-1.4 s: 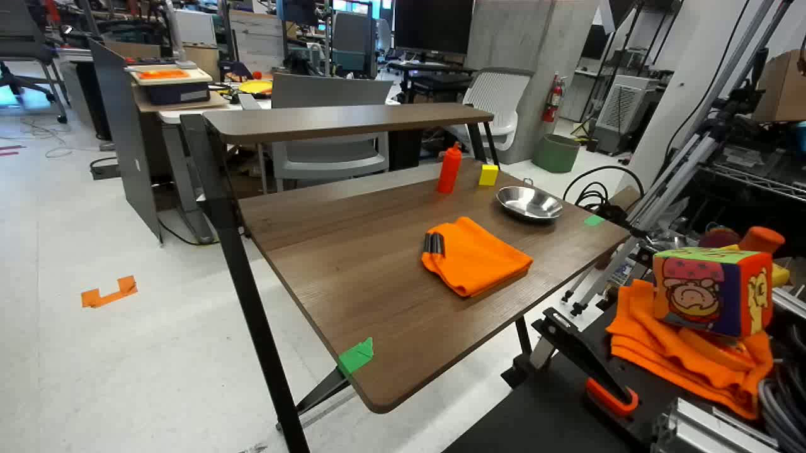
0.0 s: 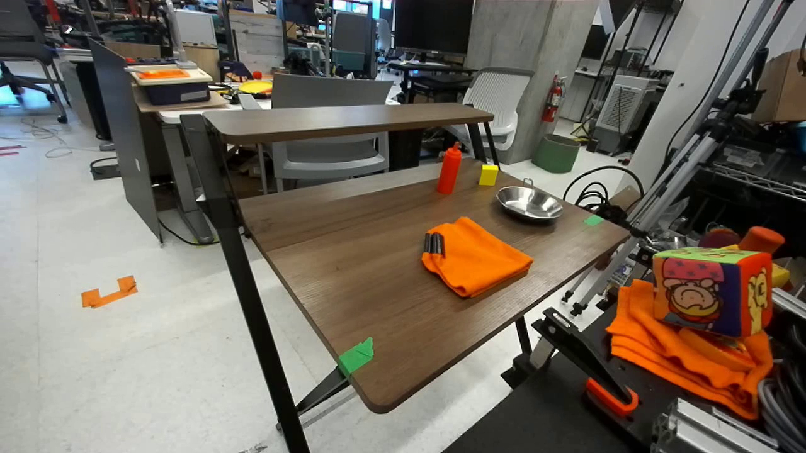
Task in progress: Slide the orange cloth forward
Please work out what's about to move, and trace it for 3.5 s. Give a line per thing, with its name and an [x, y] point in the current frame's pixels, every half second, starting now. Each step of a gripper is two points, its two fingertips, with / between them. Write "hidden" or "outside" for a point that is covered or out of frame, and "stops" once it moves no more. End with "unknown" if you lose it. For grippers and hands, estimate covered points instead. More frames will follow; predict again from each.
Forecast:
orange cloth: [476, 257] [476, 257] [476, 257] [475, 256] [463, 248] [428, 222] [402, 207] [395, 204]
gripper: outside [583, 99]/[541, 105] [533, 185]/[496, 201] [501, 237]/[468, 259] [479, 248]/[449, 273] [438, 213]/[411, 237] [415, 199]/[390, 224] [407, 166]/[379, 189]

